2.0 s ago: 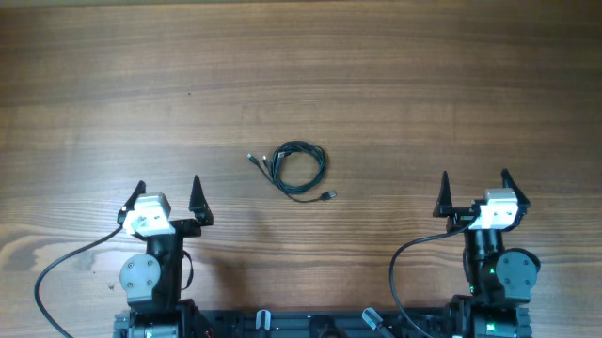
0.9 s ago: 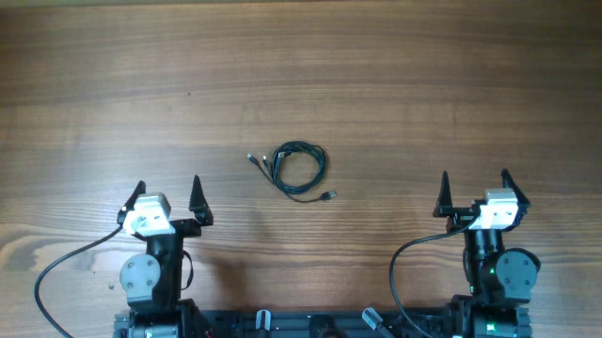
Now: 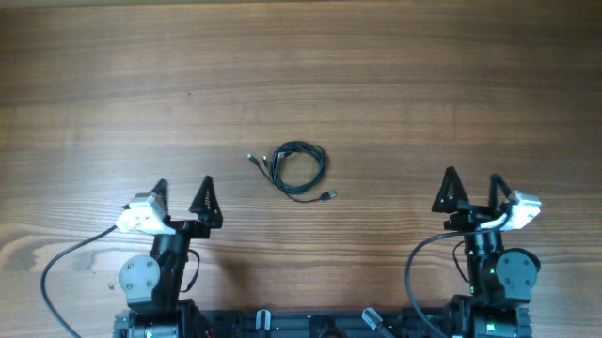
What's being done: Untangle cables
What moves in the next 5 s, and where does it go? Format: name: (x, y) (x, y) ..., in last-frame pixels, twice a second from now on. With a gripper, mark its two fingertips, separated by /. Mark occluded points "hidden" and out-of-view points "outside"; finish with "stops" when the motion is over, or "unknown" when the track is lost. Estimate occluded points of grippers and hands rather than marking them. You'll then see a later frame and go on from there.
tangled black cables: (297, 169) (297, 169) (297, 169) (297, 169) (297, 169) (297, 169) (297, 169) (298, 169) (299, 170) (299, 176) (299, 183)
robot's left gripper: (168, 181)/(208, 178) (223, 191)/(248, 202) (206, 158)/(239, 162) (215, 147)/(239, 142) (221, 158)/(258, 151) (236, 116)/(252, 112) (226, 127)/(248, 122) (225, 134)/(247, 128) stops
robot's right gripper: (450, 168)/(491, 175) (410, 183)/(432, 181) (401, 169)/(421, 161) (393, 177)/(418, 173) (361, 195)/(396, 195) (299, 176)/(334, 162) (285, 166)/(320, 168) (305, 185)/(333, 190) (310, 170)/(330, 174) (309, 171)/(324, 174) (316, 173)/(317, 173)

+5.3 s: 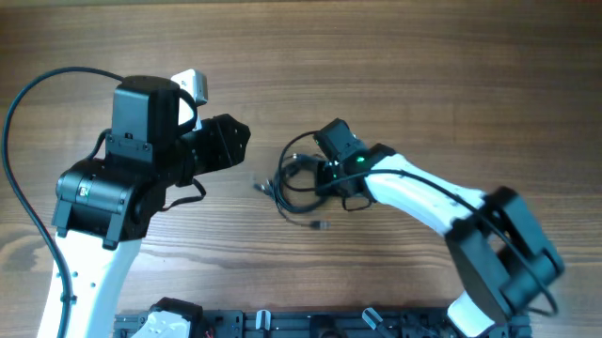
tangled black cables: (299, 187) (291, 121) (287, 135) (284, 143) (290, 148) (292, 135) (291, 134) (291, 133) (305, 138) (275, 153) (253, 169)
robot's left gripper: (224, 138)/(247, 132) (228, 137)/(244, 133) (225, 125)/(253, 118) (253, 118)/(272, 113) (260, 128)/(283, 124) (259, 134)/(283, 131) (278, 130)/(289, 129) (284, 128)/(284, 128) (256, 133)/(256, 133) (227, 131)/(227, 131) (234, 134)/(242, 132)
robot's right gripper: (326, 183)/(327, 183) (324, 120)/(325, 120) (316, 124)/(317, 124) (306, 128)/(307, 128) (307, 128)/(309, 127) (302, 111)/(304, 111) (293, 110)/(294, 110) (286, 112)/(287, 111) (337, 129)/(338, 129) (365, 132)/(369, 132) (301, 150)/(328, 134)

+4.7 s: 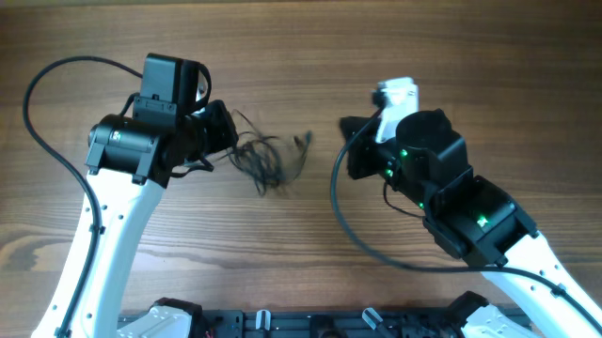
tangled black cables: (262, 160) (246, 176) (245, 173) (245, 173) (245, 173) (245, 173) (246, 176) (266, 181) (234, 175) (237, 171) (251, 154)
robot's left gripper: (220, 134)/(235, 128) (235, 125)/(235, 125) (157, 122)/(167, 115) (141, 149)/(166, 130) (141, 152)/(169, 131) (143, 152)/(171, 131) (143, 154)/(172, 132) (143, 154)/(172, 132) (143, 156)/(172, 134) (148, 156)/(176, 136) (193, 146)/(218, 138)
robot's right gripper: (334, 122)/(339, 120) (300, 176)/(338, 158) (276, 190)/(303, 166) (242, 208)/(265, 180) (230, 190)/(261, 175) (226, 205)/(254, 187) (238, 230)/(256, 197) (263, 210)/(263, 209) (247, 183)/(247, 183) (257, 167)/(257, 166) (259, 151)/(259, 150)

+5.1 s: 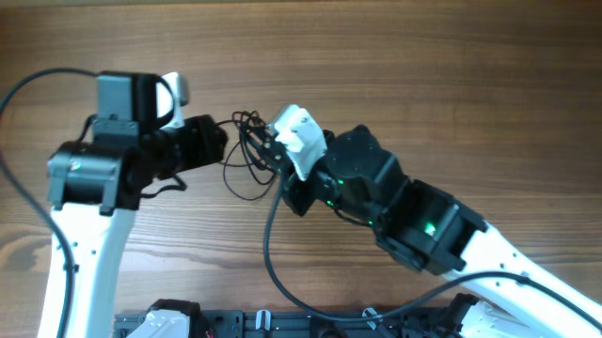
tangled black cables: (253, 151) (265, 152) (272, 158) (277, 159) (277, 168) (278, 174) (279, 181) (278, 176) (279, 174) (285, 169) (296, 159)
robot's left gripper: (200, 144)/(226, 137) (224, 130)/(250, 128) (223, 128)/(253, 125) (234, 119)/(264, 116) (234, 116)/(254, 108) (223, 147)/(256, 140) (205, 152)/(240, 161) (214, 156)/(245, 172) (237, 145)/(261, 164) (255, 135)/(255, 135) (190, 117)/(190, 117)
robot's right gripper: (262, 150)/(262, 150) (269, 154)/(269, 153) (274, 154)/(275, 153) (279, 158)/(280, 158) (290, 165)/(290, 165) (290, 166)/(290, 165) (290, 167)/(290, 166) (291, 168)/(291, 167) (291, 168)/(291, 167) (292, 167)/(292, 166) (329, 153)/(330, 152)

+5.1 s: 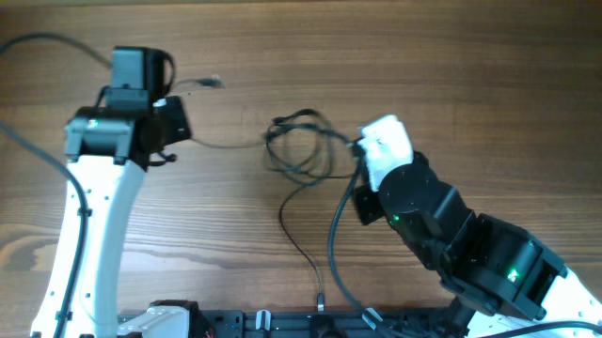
tangled black cables: (299, 156) (404, 169) (336, 181) (267, 192) (268, 194) (269, 196) (278, 177) (290, 154) (308, 147) (322, 158) (320, 161)
robot's left gripper: (162, 124)/(162, 124) (116, 143)/(116, 143) (207, 131)/(207, 131) (216, 143)/(221, 144) (220, 139)/(220, 139) (188, 128)/(188, 128) (186, 128)/(187, 128) (186, 132)/(187, 132) (196, 131)/(198, 131) (268, 150)/(275, 156) (298, 155)/(308, 170)
robot's right gripper: (360, 150)/(361, 149) (414, 140)/(414, 140) (274, 195)/(275, 195) (295, 157)/(325, 133) (269, 207)/(300, 165) (264, 213)/(293, 179) (270, 190)/(270, 190) (272, 161)/(273, 160) (353, 75)/(353, 75) (331, 84)/(331, 83) (323, 95)/(323, 95)

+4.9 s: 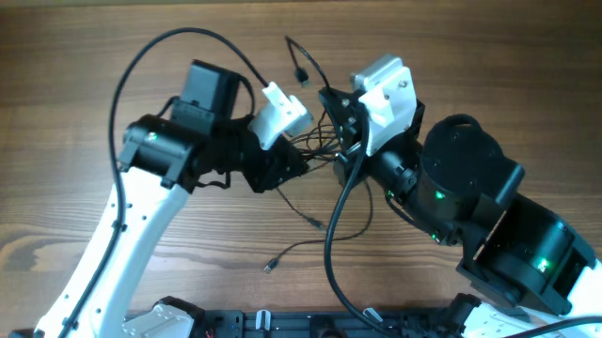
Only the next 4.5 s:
tangled black cables: (320, 161) (322, 165) (321, 164) (320, 165) (319, 169) (316, 179) (316, 191) (321, 205) (331, 214) (327, 214)
robot's left gripper: (297, 154)/(306, 168) (302, 155)/(305, 159) (298, 142)/(311, 161) (293, 140)/(304, 158) (298, 152)/(298, 152) (286, 144)/(298, 166) (285, 152)/(297, 180) (299, 183)/(309, 211) (319, 203)/(323, 220) (315, 197)/(318, 210)
robot's right gripper: (323, 93)/(324, 93) (323, 97)/(323, 96) (323, 97)/(323, 97) (323, 102)/(324, 102) (323, 102)/(324, 102) (324, 105)/(325, 105) (324, 105)/(325, 105) (324, 105)/(325, 105) (324, 105)/(325, 105) (347, 89)/(348, 89)

